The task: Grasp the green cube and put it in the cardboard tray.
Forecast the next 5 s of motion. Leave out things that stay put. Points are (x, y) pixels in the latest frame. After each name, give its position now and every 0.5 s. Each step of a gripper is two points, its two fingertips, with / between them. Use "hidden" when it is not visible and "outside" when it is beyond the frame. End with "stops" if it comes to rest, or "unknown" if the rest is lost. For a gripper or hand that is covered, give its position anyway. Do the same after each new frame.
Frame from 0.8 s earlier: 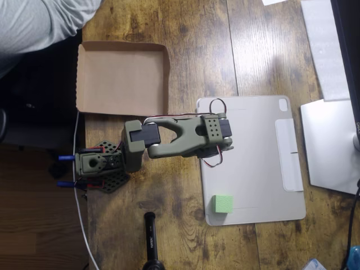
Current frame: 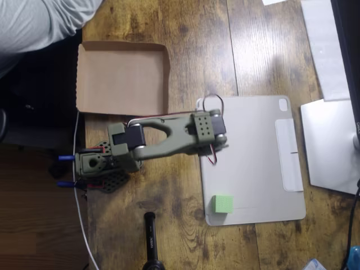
green cube: (223, 204) (223, 204) (223, 204) hidden hidden hidden hidden hidden hidden (182, 115) (149, 95)
gripper: (169, 153)/(169, 153) (210, 172)/(210, 172) (202, 183)/(202, 183) (209, 205)/(209, 205) (208, 204)/(224, 206) (201, 201)/(218, 203) (202, 201)/(220, 203) (204, 201)/(212, 201) (208, 185)/(217, 185) (181, 132)/(191, 129) (139, 106)/(148, 99)

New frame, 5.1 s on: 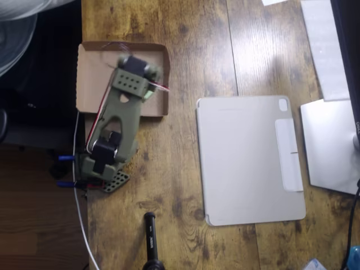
green cube: (141, 90) (107, 86) (96, 86) stops
gripper: (134, 105)/(142, 96) (126, 104)/(140, 87) (156, 129)/(164, 126) (160, 146)/(163, 146) (158, 149)/(158, 149) (158, 152)/(158, 152) (161, 152)/(161, 152) stops

